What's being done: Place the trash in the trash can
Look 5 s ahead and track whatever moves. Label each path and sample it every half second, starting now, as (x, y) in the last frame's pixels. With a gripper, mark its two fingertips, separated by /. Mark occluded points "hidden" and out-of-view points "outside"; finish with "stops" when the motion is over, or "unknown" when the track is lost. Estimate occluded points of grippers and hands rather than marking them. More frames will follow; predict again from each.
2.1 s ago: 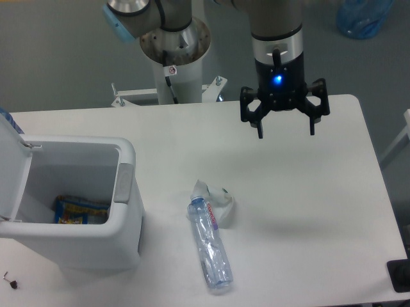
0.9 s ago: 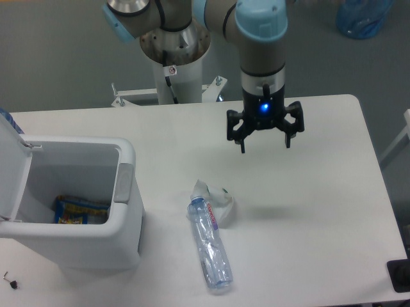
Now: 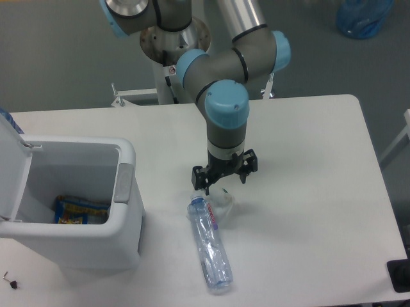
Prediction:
crumpled white plastic wrapper: (213, 203) (213, 203) (213, 203) (215, 204) (216, 202) (234, 200) (227, 191) (166, 172) (84, 171) (63, 184) (92, 209)
clear plastic water bottle: (210, 244) (210, 244) (210, 244) (208, 244) (193, 244) stops
gripper: (240, 183)/(207, 193) (234, 183)/(201, 193) (230, 185)/(202, 194) (223, 186)/(220, 187) (229, 189)/(229, 189) (252, 186)/(251, 186) (245, 178)/(243, 178) (182, 144)/(180, 144) (93, 160)/(84, 159) (96, 172)/(57, 165) (139, 171)/(85, 165)

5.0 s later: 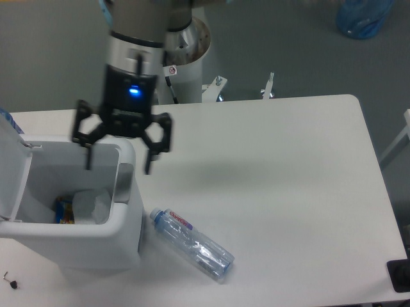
clear plastic water bottle: (193, 244) (193, 244) (193, 244) (193, 244) (193, 244) (193, 244) (193, 244) (194, 237) (193, 237) (204, 230) (234, 213)
gripper: (139, 171)/(85, 165) (226, 184)/(189, 194) (242, 211)/(212, 229) (253, 235)/(227, 257) (243, 253)/(215, 275) (240, 257)/(213, 279) (236, 260)/(209, 281) (232, 262)/(213, 277) (230, 263)/(213, 277) (243, 259)/(224, 273) (289, 233)/(267, 250)

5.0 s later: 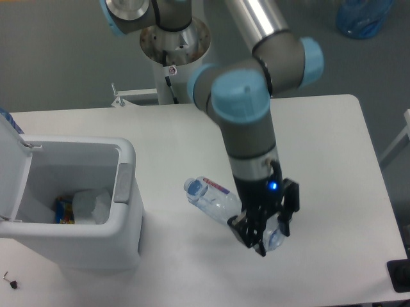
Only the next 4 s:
clear plastic water bottle: (234, 213) (231, 178) (191, 171) (151, 163) (109, 171) (91, 194) (86, 200) (90, 195) (90, 195)
gripper: (289, 233)/(267, 250) (290, 188)/(263, 206) (246, 166)/(212, 180) (197, 177)/(160, 189) (144, 194)/(104, 203) (117, 220)/(77, 228) (115, 229)/(62, 239) (151, 208)/(92, 219) (239, 180)/(185, 194)

